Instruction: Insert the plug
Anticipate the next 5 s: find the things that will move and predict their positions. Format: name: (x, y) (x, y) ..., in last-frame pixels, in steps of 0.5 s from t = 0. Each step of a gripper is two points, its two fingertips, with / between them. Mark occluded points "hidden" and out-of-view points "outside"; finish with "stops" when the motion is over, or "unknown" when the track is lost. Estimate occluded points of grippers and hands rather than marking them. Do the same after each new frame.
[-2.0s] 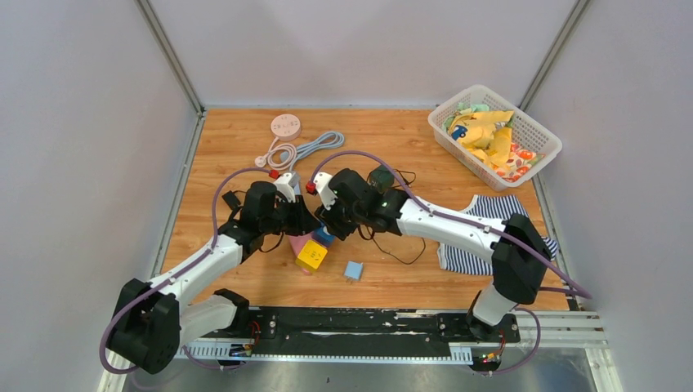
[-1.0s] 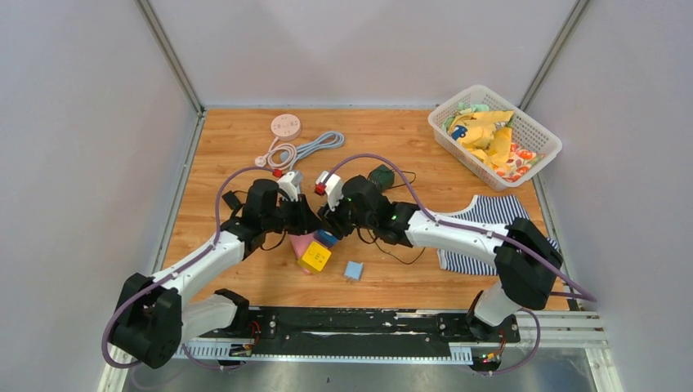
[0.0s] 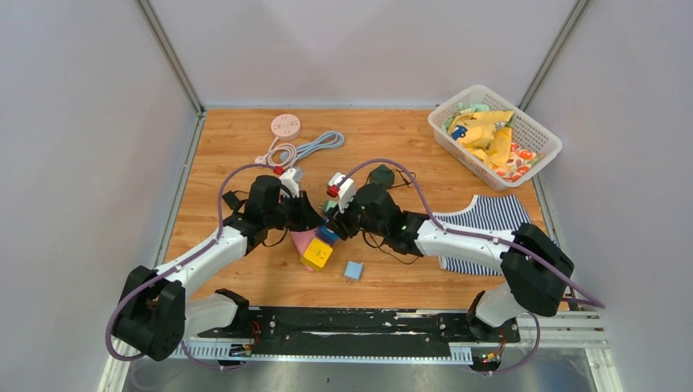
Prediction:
light blue plug: (354, 271) (354, 271) (354, 271) (354, 271) (354, 271) hidden hidden hidden hidden (324, 237) (317, 225)
robot's left gripper: (321, 222)/(323, 222) (321, 221)/(323, 221) (322, 220)/(323, 221) (319, 220)/(324, 220) (307, 217)/(322, 216) (291, 210)/(312, 211) (291, 222)/(310, 224) (313, 235)/(325, 237) (324, 235)/(330, 236) (324, 233)/(326, 234) (315, 219)/(319, 224)
robot's right gripper: (327, 226)/(335, 215) (325, 223)/(334, 213) (328, 227)/(336, 216) (327, 225)/(336, 215) (340, 232)/(358, 211) (350, 273)/(364, 252) (350, 274)/(358, 261) (344, 257)/(351, 244) (324, 242)/(332, 228) (317, 246)/(332, 219) (320, 210)/(343, 197)

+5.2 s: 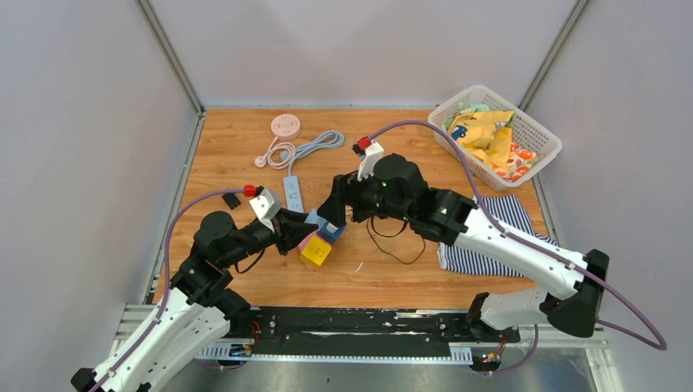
light blue plug: (314, 220) (312, 219) (310, 219) (316, 223) (328, 226) (331, 228) (323, 244) (319, 250) stops
robot's left gripper: (314, 218)/(318, 223) (313, 217)/(317, 223) (313, 219)/(316, 225) (311, 221)/(315, 226) (299, 210)/(320, 222) (299, 224)/(313, 222) (299, 232)/(310, 230) (299, 239)/(309, 236) (301, 238)/(310, 236) stops
robot's right gripper: (318, 211)/(341, 200) (310, 228)/(330, 220) (310, 219)/(327, 215) (309, 223)/(318, 221) (329, 225)/(337, 218) (328, 234)/(334, 221) (322, 250)/(327, 236) stops

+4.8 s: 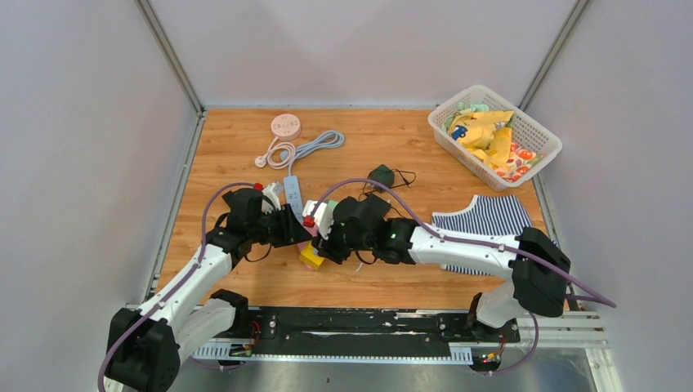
robot's left gripper: (304, 238)/(312, 236) (305, 238)/(312, 236) (305, 238)/(312, 236) (305, 238)/(312, 236) (306, 238)/(312, 236) (309, 235)/(311, 234) (307, 235)/(311, 234) (302, 220)/(312, 218) (287, 191)/(307, 186) (290, 183)/(314, 181) (283, 199)/(311, 200)
robot's right gripper: (319, 252)/(323, 239) (317, 253)/(322, 239) (315, 251)/(320, 237) (317, 252)/(322, 239) (315, 250)/(320, 237) (313, 251)/(318, 238) (311, 250)/(317, 237) (306, 238)/(321, 209) (332, 235)/(353, 206) (371, 185)/(394, 171) (367, 164)/(388, 151)

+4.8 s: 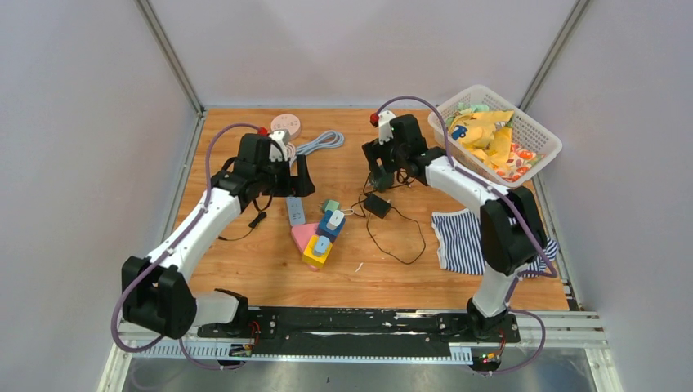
dark green cube adapter: (381, 178) (381, 178) (381, 178) (378, 179) (363, 188) (347, 202) (343, 211) (345, 212) (346, 214) (347, 212) (348, 194)
black power adapter: (377, 206) (377, 206) (377, 206) (375, 207) (370, 216) (368, 227) hidden hidden hidden hidden (367, 230)
robot's left gripper: (287, 188)/(314, 188) (279, 206)/(307, 208) (285, 214)/(311, 216) (289, 210)/(314, 211) (297, 191)/(320, 194) (318, 183)/(334, 189) (322, 187)/(337, 200) (330, 199)/(344, 212) (336, 207)/(346, 217) (340, 211)/(348, 218) (340, 186)/(348, 198)
robot's right gripper: (370, 167)/(391, 155) (369, 174)/(388, 159) (373, 184)/(388, 170) (374, 186)/(386, 172) (358, 193)/(366, 173) (346, 211)/(348, 189) (340, 221)/(340, 200) (342, 225)/(341, 204) (343, 228)/(341, 207) (345, 231)/(343, 208) (352, 244)/(360, 208)

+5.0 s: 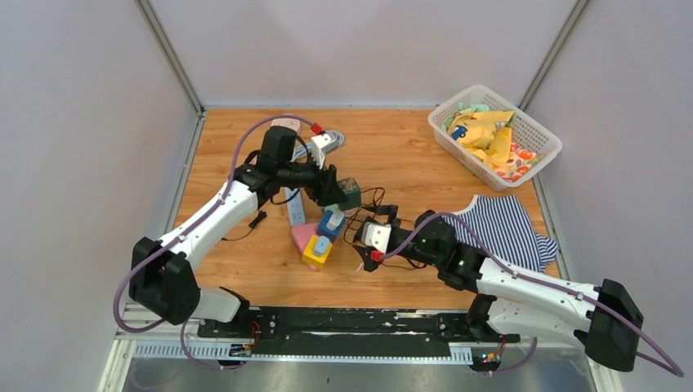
dark green cube adapter: (348, 194) (330, 183) (313, 171) (300, 177) (294, 187) stops
robot's left gripper: (340, 187)/(348, 198) (335, 147)/(345, 160) (310, 150)/(321, 162) (295, 177)/(301, 191) (288, 181)/(293, 194) stops
robot's right gripper: (352, 244)/(360, 208) (359, 250)/(373, 216) (369, 255)/(385, 221) (372, 255)/(388, 221) (372, 258)/(387, 223) (371, 258)/(387, 223) (370, 258)/(385, 224) (370, 258)/(385, 224) (370, 257)/(385, 224) stops

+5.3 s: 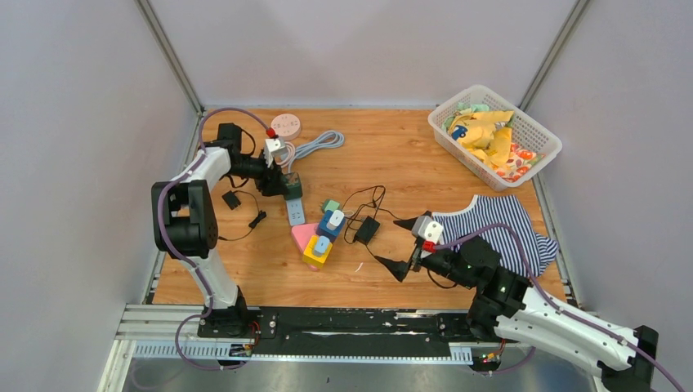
robot's left gripper: (285, 179)/(289, 191) (285, 180)/(290, 191) (283, 180)/(289, 194) (284, 180)/(290, 195) (285, 178)/(291, 194) (285, 173)/(292, 191) (278, 158)/(289, 183) (238, 125)/(270, 138) (245, 154)/(265, 153) (267, 184)/(286, 182) (273, 185)/(290, 181)

